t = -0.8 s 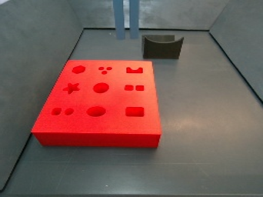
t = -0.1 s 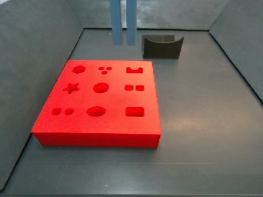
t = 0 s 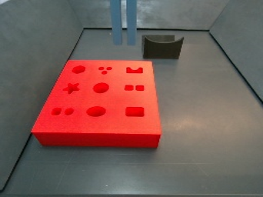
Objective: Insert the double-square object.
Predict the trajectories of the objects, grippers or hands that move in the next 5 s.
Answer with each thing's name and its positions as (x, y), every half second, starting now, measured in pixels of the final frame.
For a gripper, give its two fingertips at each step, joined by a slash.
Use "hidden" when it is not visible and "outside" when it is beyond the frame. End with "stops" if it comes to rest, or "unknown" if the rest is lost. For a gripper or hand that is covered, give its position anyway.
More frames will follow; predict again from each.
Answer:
blue two-pronged double-square peg: (123, 0) (135, 23) (137, 34) (139, 46) (140, 52) (140, 53) (139, 53) (136, 53) (136, 53) (139, 63) (138, 75)
robot gripper: outside outside outside (127, 36)/(157, 37) (127, 39)/(156, 40) (127, 40)/(156, 41) (126, 40)/(155, 41) (123, 39)/(152, 40) (124, 39)/(152, 41) (127, 50)/(154, 52) (127, 63)/(152, 64)

